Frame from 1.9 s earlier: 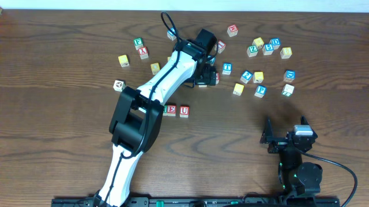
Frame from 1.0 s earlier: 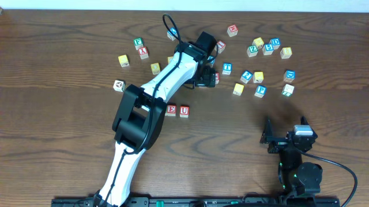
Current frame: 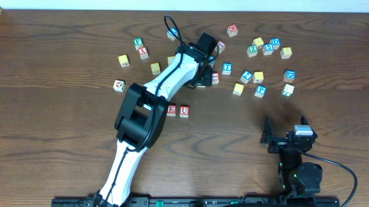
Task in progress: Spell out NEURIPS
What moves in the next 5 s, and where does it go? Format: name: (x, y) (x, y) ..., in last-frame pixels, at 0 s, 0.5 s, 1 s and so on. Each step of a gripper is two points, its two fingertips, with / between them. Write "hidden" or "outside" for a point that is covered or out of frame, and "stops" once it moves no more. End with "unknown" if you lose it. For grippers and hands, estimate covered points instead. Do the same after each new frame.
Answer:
robot's left gripper: (190, 81)/(206, 82) (191, 83)/(202, 84) (192, 84)/(200, 84) (192, 84)/(199, 85) (190, 68)/(197, 69) (195, 88)/(203, 90) (213, 102)/(222, 105) (212, 112)/(220, 114) (204, 112)/(211, 114) (197, 113)/(204, 114) (193, 118)/(200, 119)

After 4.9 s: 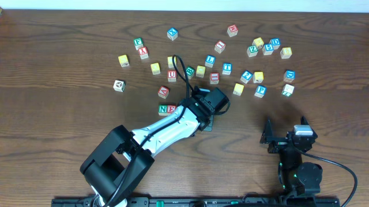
robot's left gripper: (192, 119)/(199, 120) (194, 115)/(200, 117) (193, 114)/(199, 115) (192, 118)/(198, 119) (190, 112)/(196, 113) (188, 111)/(194, 112) (189, 111)/(195, 112) (187, 111)/(197, 113) (189, 108)/(200, 110) (191, 100)/(201, 102) (205, 110)/(210, 112)

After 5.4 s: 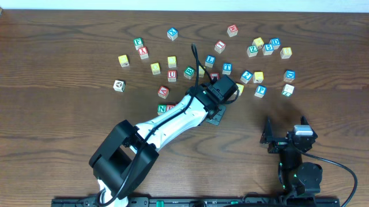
robot's left gripper: (206, 111)/(210, 113) (206, 114)/(208, 116) (204, 110)/(206, 111) (201, 107)/(203, 108) (200, 106)/(202, 106) (198, 107)/(200, 108) (198, 107)/(199, 108) (197, 106)/(198, 107) (194, 105)/(195, 106) (196, 102)/(197, 102) (181, 88)/(183, 88)

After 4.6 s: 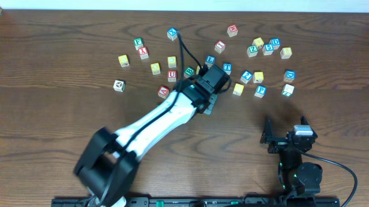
robot's left gripper: (198, 96)/(199, 97) (174, 85)/(175, 86) (136, 82)/(137, 82) (117, 80)/(118, 80) (99, 84)/(101, 84) (85, 87)/(114, 84) stops
robot's right gripper: (269, 117)/(300, 117) (269, 117)/(300, 117) (269, 117)/(300, 117) (269, 117)/(300, 117) (269, 117)/(300, 117) (269, 117)/(300, 117) (269, 116)/(300, 116) (263, 98)/(298, 86) (241, 72)/(266, 71) (228, 78)/(257, 71) (221, 88)/(237, 68)

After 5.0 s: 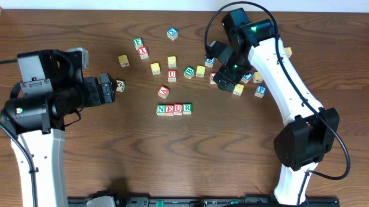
robot's right gripper: (221, 88)/(237, 68) (212, 83)/(223, 59) (208, 95)/(216, 74) (210, 95)/(216, 75) (211, 92)/(217, 72) (211, 91)/(215, 71) (214, 91)/(219, 70) (214, 93)/(218, 77) (215, 89)/(218, 80) (212, 84)/(216, 75) (213, 81)/(215, 77)

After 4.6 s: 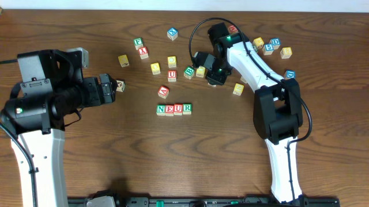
robot's right gripper: (212, 83)/(216, 75) (213, 80)/(216, 77) (219, 80)/(222, 78) (208, 80)/(212, 78) (208, 97)/(212, 95) (201, 114)/(205, 112) (205, 110)/(209, 109) (200, 109)/(205, 109) (206, 108)/(211, 109) (203, 106)/(208, 107) (201, 105)/(206, 105)

